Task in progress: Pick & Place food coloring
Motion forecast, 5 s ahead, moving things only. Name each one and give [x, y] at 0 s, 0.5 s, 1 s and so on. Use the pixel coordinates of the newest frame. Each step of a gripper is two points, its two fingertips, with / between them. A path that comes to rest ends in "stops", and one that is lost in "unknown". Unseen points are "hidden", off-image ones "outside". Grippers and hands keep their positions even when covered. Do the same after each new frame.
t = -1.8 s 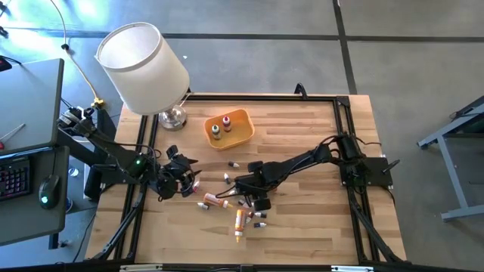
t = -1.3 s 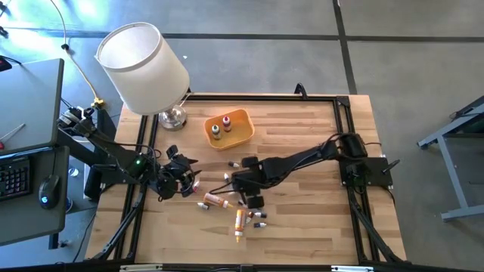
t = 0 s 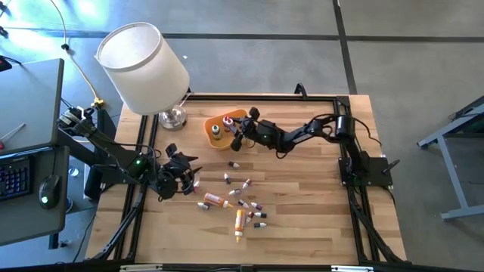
robot's left gripper: [198, 158]/[202, 166] [198, 159]/[202, 168] [198, 159]/[202, 168] [199, 160]/[202, 169] [200, 169]/[202, 178] [200, 175]/[202, 184] [220, 192]/[218, 202] [229, 196]/[225, 209] [228, 199]/[226, 211] [228, 197]/[225, 209] [228, 195]/[226, 206]
robot's right gripper: [227, 124]/[230, 119] [232, 118]/[235, 114] [231, 118]/[235, 113] [230, 115]/[235, 110] [232, 162]/[233, 154] [243, 215]/[240, 207] [243, 211]/[241, 204] [265, 210]/[264, 203] [268, 214]/[267, 207] stops

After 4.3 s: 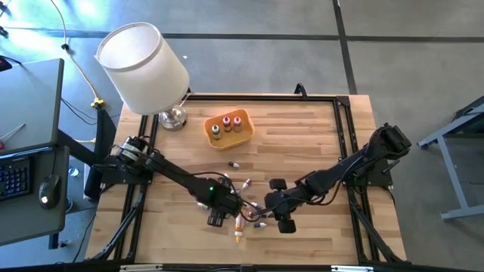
large yellow food coloring bottle: hidden hidden hidden hidden hidden [203, 125] [205, 123] [209, 121] [212, 123] [214, 124] [215, 127]
robot's left gripper: [228, 198]/[225, 210] [228, 195]/[226, 206] [228, 197]/[227, 204] [229, 175]/[229, 180] [202, 128]/[206, 132] [208, 127]/[211, 131] [206, 113]/[210, 116] [210, 114]/[213, 116] [214, 118]/[217, 120] stops
robot's right gripper: [268, 217]/[267, 209] [267, 216]/[266, 208] [267, 216]/[266, 208] [268, 215]/[267, 208] [269, 216]/[269, 208] [267, 211]/[266, 203] [265, 206]/[264, 199] stops

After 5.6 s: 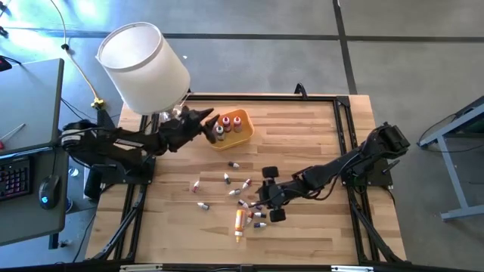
large yellow food coloring bottle: [240, 224] [240, 224] [240, 224] [240, 224] [239, 219] [239, 207] [242, 203] [244, 204] hidden hidden hidden
small dark food coloring bottle: [235, 192] [235, 192] [235, 192] [235, 192] [235, 192] hidden [244, 186] stops
robot's left gripper: [214, 109]/[220, 114] [215, 129]/[219, 137] [215, 136]/[218, 144] [213, 141]/[216, 148] stops
robot's right gripper: [257, 202]/[256, 194] [245, 233]/[240, 226] [240, 240]/[235, 234] [239, 236]/[233, 231] [242, 223]/[237, 219] [236, 209]/[232, 204] [236, 211]/[231, 207] [234, 215]/[229, 210] [237, 209]/[232, 204] [240, 205]/[236, 200] [240, 204]/[235, 198]

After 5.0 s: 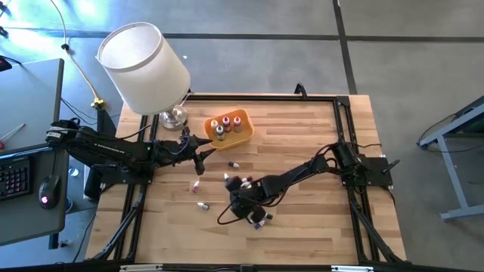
large yellow food coloring bottle: hidden hidden hidden hidden [245, 166] [243, 159] [241, 152] [238, 150] [233, 151] stops
robot's left gripper: [213, 140]/[216, 148] [213, 140]/[216, 148] [213, 140]/[216, 148] [214, 143]/[217, 151] [215, 143]/[218, 151] [219, 146]/[220, 154] [226, 148]/[227, 158] [230, 144]/[232, 159] [238, 146]/[239, 161] [241, 149]/[241, 160] [240, 152]/[241, 160]
robot's right gripper: [240, 204]/[235, 198] [241, 204]/[237, 199] [240, 196]/[236, 191] [229, 186]/[227, 180] [253, 165]/[253, 157] [264, 155]/[265, 147] [248, 149]/[248, 142] [230, 153]/[230, 146] stops

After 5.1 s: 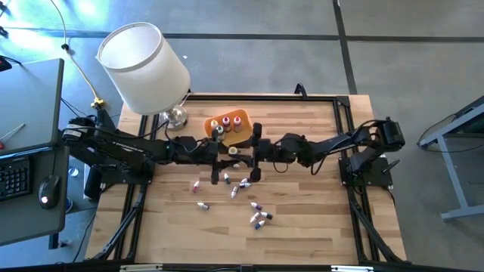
large yellow food coloring bottle: [233, 152] [237, 153] [237, 156] [237, 156] [236, 157] [235, 158] stops
robot's left gripper: [240, 153]/[240, 160] [239, 154]/[240, 162] [239, 155]/[239, 163] [239, 154]/[240, 161] [238, 156]/[238, 164] [235, 160]/[236, 167] stops
robot's right gripper: [230, 154]/[230, 146] [238, 155]/[238, 148] [240, 158]/[240, 151] [240, 160]/[241, 150] [244, 162]/[244, 151] [245, 168]/[245, 156] [239, 167]/[239, 155] [238, 165]/[238, 156] stops

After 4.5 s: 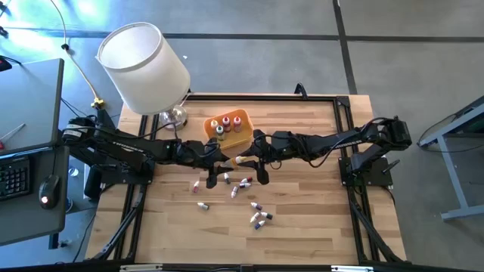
large yellow food coloring bottle: [234, 162] [234, 162] [240, 150] [246, 131] [251, 120] [252, 111] hidden [245, 119] stops
robot's left gripper: [234, 162]/[234, 169] [234, 161]/[234, 168] [233, 153]/[235, 165] [230, 144]/[234, 157] stops
robot's right gripper: [238, 164]/[238, 157] [238, 162]/[238, 156] [240, 157]/[241, 151] [247, 133]/[249, 128] [251, 124]/[253, 119] [258, 109]/[261, 104] [247, 125]/[248, 119] [246, 122]/[248, 118] [244, 123]/[245, 118] [242, 120]/[244, 112] [242, 116]/[243, 107]

